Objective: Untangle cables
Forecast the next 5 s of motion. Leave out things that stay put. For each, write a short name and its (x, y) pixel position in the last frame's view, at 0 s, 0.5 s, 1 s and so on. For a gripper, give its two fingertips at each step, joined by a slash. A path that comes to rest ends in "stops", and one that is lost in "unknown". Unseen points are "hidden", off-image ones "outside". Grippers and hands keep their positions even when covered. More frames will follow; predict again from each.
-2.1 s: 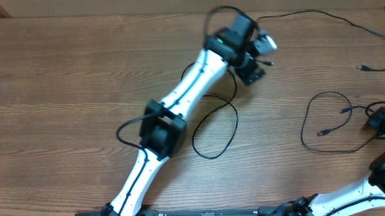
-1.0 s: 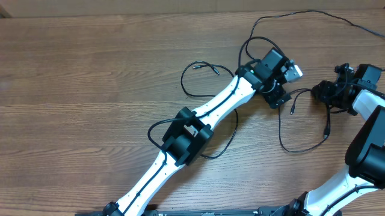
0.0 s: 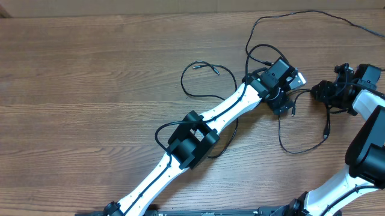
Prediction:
black USB cable: (306, 119) (295, 112) (281, 100) (279, 99) (284, 98) (298, 97) (309, 96) (313, 99) stops
black cable with slim plugs: (212, 107) (212, 107) (212, 107) (212, 107) (212, 107) (212, 107) (212, 107) (212, 107) (211, 108) (210, 113) (209, 117)
robot's left gripper: (273, 83)/(286, 104) (249, 74)/(267, 91) (220, 65)/(241, 77) (220, 65)/(241, 77) (220, 65)/(241, 77) (220, 65)/(241, 77) (220, 66)/(241, 78) (220, 66)/(241, 78) (221, 67)/(243, 78) (219, 73)/(241, 85) (204, 46)/(231, 59)
robot's right gripper: (313, 90)/(323, 93) (325, 93)/(337, 97) (340, 98)/(353, 105) (303, 94)/(319, 95) (302, 98)/(325, 98) (335, 98)/(358, 106) (384, 124)/outside outside outside (373, 104)/outside (359, 82)/(379, 102)

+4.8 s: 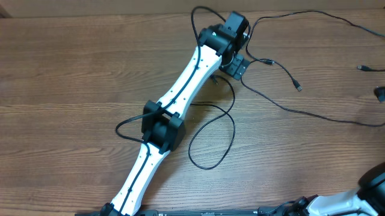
black cable with slim plugs: (209, 117) (209, 117) (209, 117) (209, 117) (207, 117) (202, 114) (199, 102) (196, 91) (197, 87) (200, 87) (202, 86)
robot's left gripper: (215, 59)/(239, 72) (165, 40)/(196, 46) (102, 47)/(133, 40) (96, 47)/(127, 40) (96, 47)/(127, 40) (96, 47)/(127, 40) (96, 48)/(127, 40) (96, 48)/(127, 40) (131, 49)/(158, 46) (166, 55)/(190, 62) (166, 77)/(193, 73)
robot's right gripper: (378, 89)/outside (305, 81)/(328, 94) (225, 99)/(250, 95) (202, 113)/(226, 101) (199, 110)/(219, 97) (208, 109)/(208, 109) (204, 94)/(204, 94) (204, 58)/(204, 58) (215, 52)/(215, 52) (218, 50)/(218, 50) (224, 48)/(224, 48)

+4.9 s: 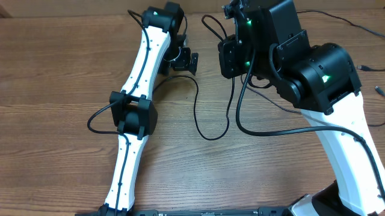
black cable with slim plugs: (202, 86) (203, 85) (209, 87) (218, 91) (227, 95) (263, 101) (298, 112) (306, 119) (313, 126) (314, 137) (313, 143)
robot's left gripper: (168, 75)/(194, 74) (176, 76)/(197, 69) (180, 83)/(202, 75) (186, 94)/(202, 88) (189, 94)/(189, 94) (198, 99)/(198, 98) (217, 109)/(217, 109) (232, 120)/(232, 120) (241, 125)/(241, 125) (237, 128)/(254, 119) (234, 128)/(258, 117)
robot's right gripper: (223, 49)/(223, 49) (225, 48)/(225, 48) (231, 44)/(231, 44) (233, 42)/(233, 42) (269, 43)/(269, 43) (334, 48)/(334, 48) outside outside outside outside outside

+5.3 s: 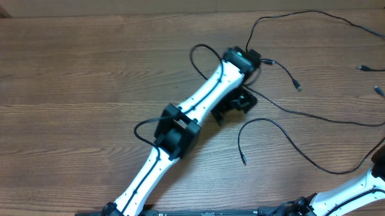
robot's left gripper: (220, 125)/(244, 113) (188, 99)/(212, 90) (162, 62)/(196, 56) (134, 48)/(174, 50) (134, 48)/(174, 51) (134, 48)/(174, 51) (134, 47)/(174, 50) (143, 33)/(182, 34) (123, 46)/(165, 50) (98, 90)/(136, 95) (101, 120)/(134, 120)
robot's right gripper: outside outside (323, 32)/(348, 38) (253, 45)/(288, 39) (249, 50)/(285, 43) stops

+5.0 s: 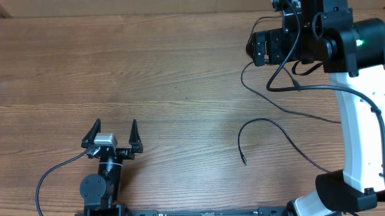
robot's left gripper: (101, 120)/(134, 120) (98, 129)/(129, 125) stops
robot's right gripper: (250, 50)/(285, 43) (250, 50)/(285, 43) (250, 50)/(285, 43) (250, 50)/(285, 43) (249, 44)/(285, 37) (238, 40)/(272, 32) (237, 71)/(267, 62) (260, 99)/(290, 91) (279, 112)/(308, 110) (279, 120)/(307, 119) (281, 119)/(311, 118)

